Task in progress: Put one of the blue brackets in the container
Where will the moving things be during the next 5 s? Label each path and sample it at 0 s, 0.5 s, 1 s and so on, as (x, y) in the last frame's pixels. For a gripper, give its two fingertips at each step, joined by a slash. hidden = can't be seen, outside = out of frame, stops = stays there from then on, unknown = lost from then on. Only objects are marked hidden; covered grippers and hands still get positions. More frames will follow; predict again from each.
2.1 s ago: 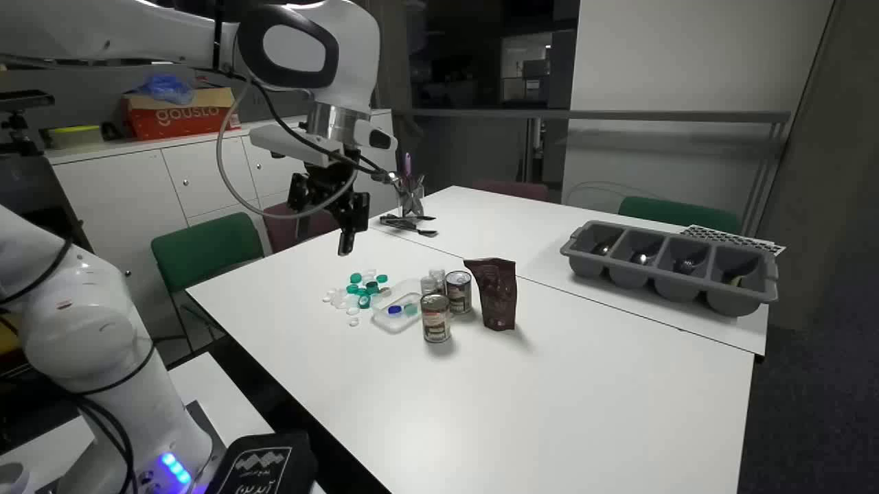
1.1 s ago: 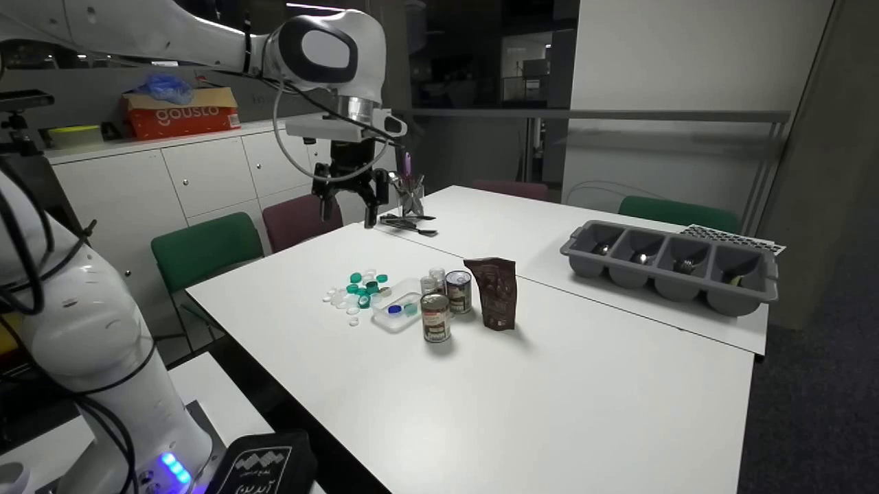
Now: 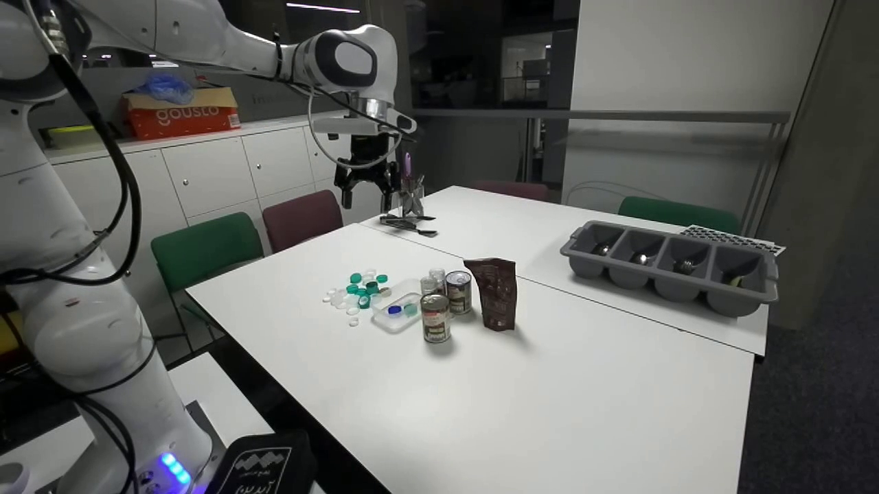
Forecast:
gripper: (385, 214)/(350, 210) (388, 224)/(355, 219) (389, 223)/(359, 221) (394, 224)/(364, 222) (408, 227)/(377, 227) (409, 252)/(381, 253) (395, 247)/(370, 251) (396, 247)/(371, 251) (398, 262)/(373, 265) (401, 262)/(378, 267) (389, 269)/(366, 272)

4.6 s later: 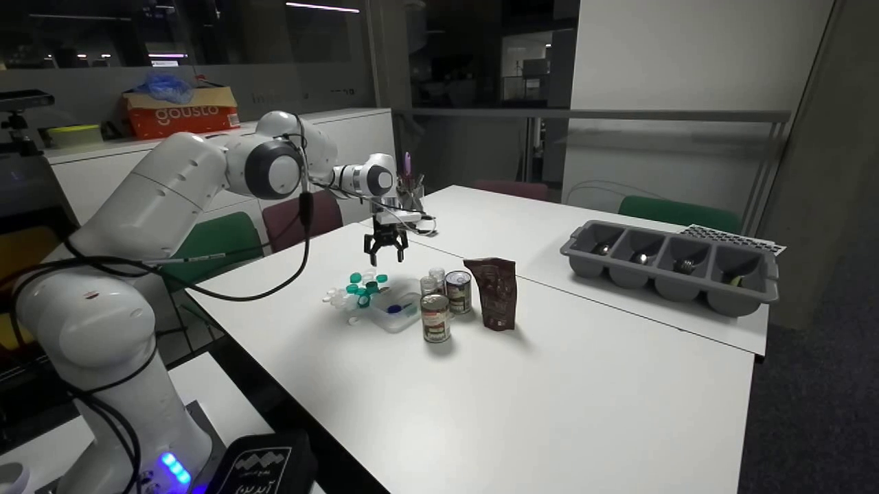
gripper: (400, 262)/(377, 267) (387, 271)/(364, 274) (384, 279)/(361, 281) (384, 282)/(360, 283) (384, 282)/(360, 283) (383, 281)/(360, 282) (381, 277)/(356, 277) (379, 282)/(353, 281) (379, 283)/(353, 281) (381, 279)/(355, 277) (383, 276)/(357, 276)

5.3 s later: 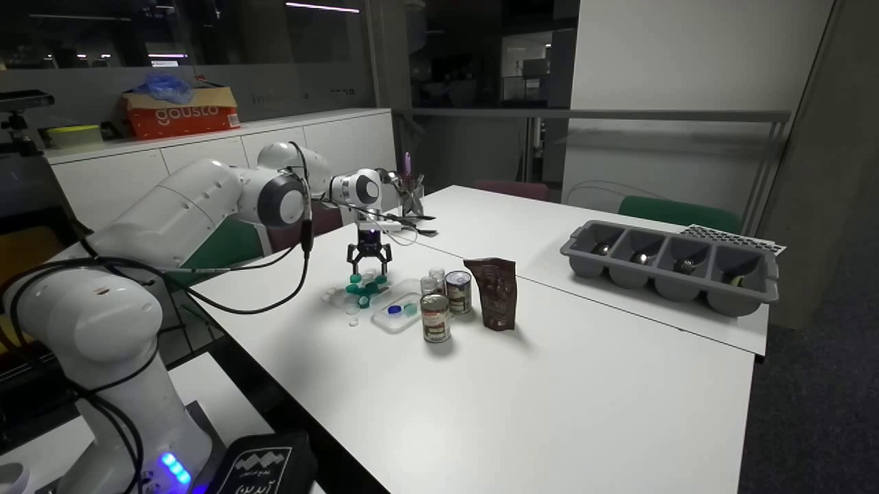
teal plastic bracket: (376, 283) (376, 283) (376, 283) (375, 284) (373, 284) (371, 282) (369, 276) (366, 269) (357, 268) (356, 277) (345, 280)
gripper: (383, 275)/(359, 277) (383, 273)/(359, 276) (382, 282)/(358, 285) (377, 287)/(364, 289) (371, 288)/(370, 288) (370, 287)/(370, 288) (367, 281)/(366, 281) (369, 271)/(369, 271) (351, 269)/(351, 269) (358, 278)/(358, 279) (342, 284)/(342, 284)

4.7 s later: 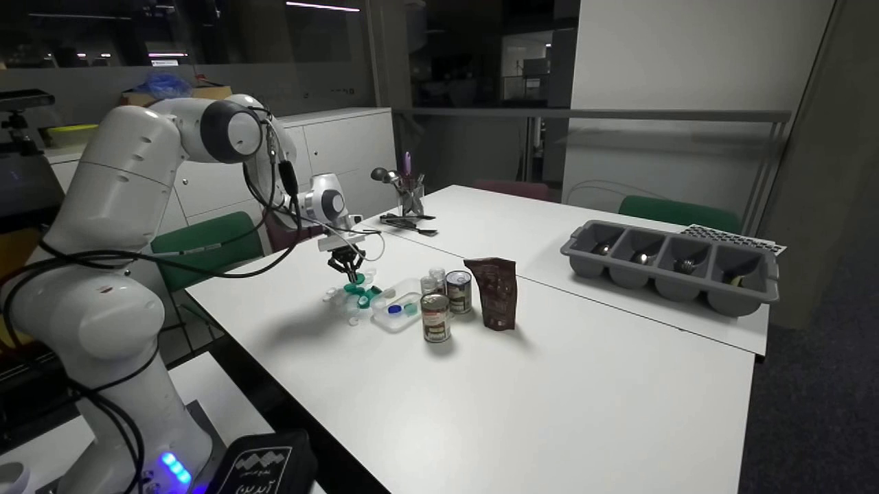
teal plastic bracket: (357, 280) (339, 281) (321, 281) (317, 283) (316, 284) (316, 286) (334, 272) (349, 266) (356, 268) (366, 270) (376, 272)
gripper: (355, 281)/(355, 282) (334, 285)/(334, 285) (318, 284)/(317, 284) (315, 286)/(314, 287) (314, 288)/(313, 288) (314, 289)/(313, 289) (337, 270)/(336, 271) (347, 268)/(346, 268) (354, 273)/(353, 273) (367, 272)/(366, 272) (375, 272)/(375, 272)

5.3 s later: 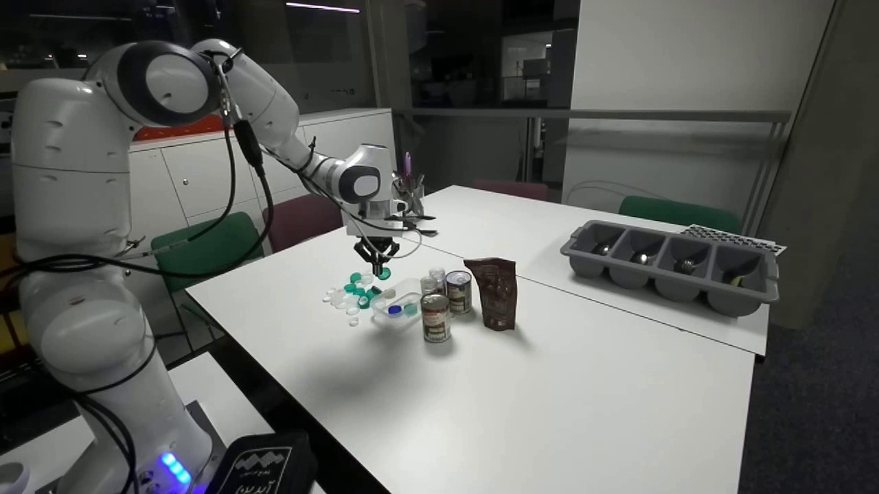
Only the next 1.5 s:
teal plastic bracket: (382, 273) (386, 285) (389, 302) (389, 306)
gripper: (379, 275)/(378, 275) (384, 281)/(382, 281) (394, 282)/(377, 281) (385, 258)/(354, 262)

